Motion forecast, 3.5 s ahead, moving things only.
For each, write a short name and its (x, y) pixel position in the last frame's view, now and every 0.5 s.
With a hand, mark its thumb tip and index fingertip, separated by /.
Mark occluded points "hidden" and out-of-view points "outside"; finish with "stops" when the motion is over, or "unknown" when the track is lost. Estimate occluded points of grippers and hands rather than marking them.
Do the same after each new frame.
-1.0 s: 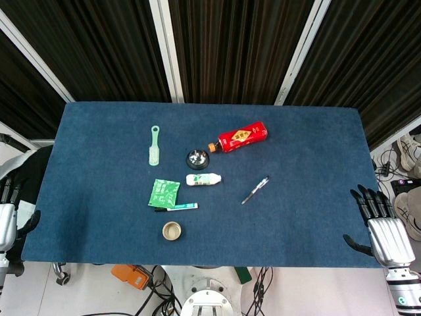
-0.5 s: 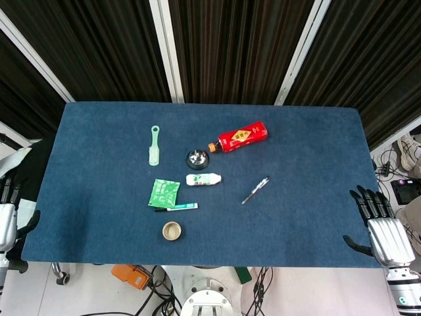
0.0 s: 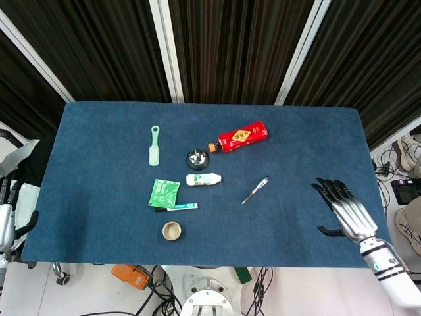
black and white pen: (256, 190) (256, 190) (256, 190) (256, 190) (256, 191) (254, 190) (244, 174) (233, 155)
right hand: (318, 227)/(312, 184) (281, 197)/(272, 175) (266, 192)/(261, 179) (260, 192)/(256, 184) (258, 192)/(256, 186) (255, 191)/(254, 185) (247, 176)/(245, 171) (236, 157)/(235, 151)

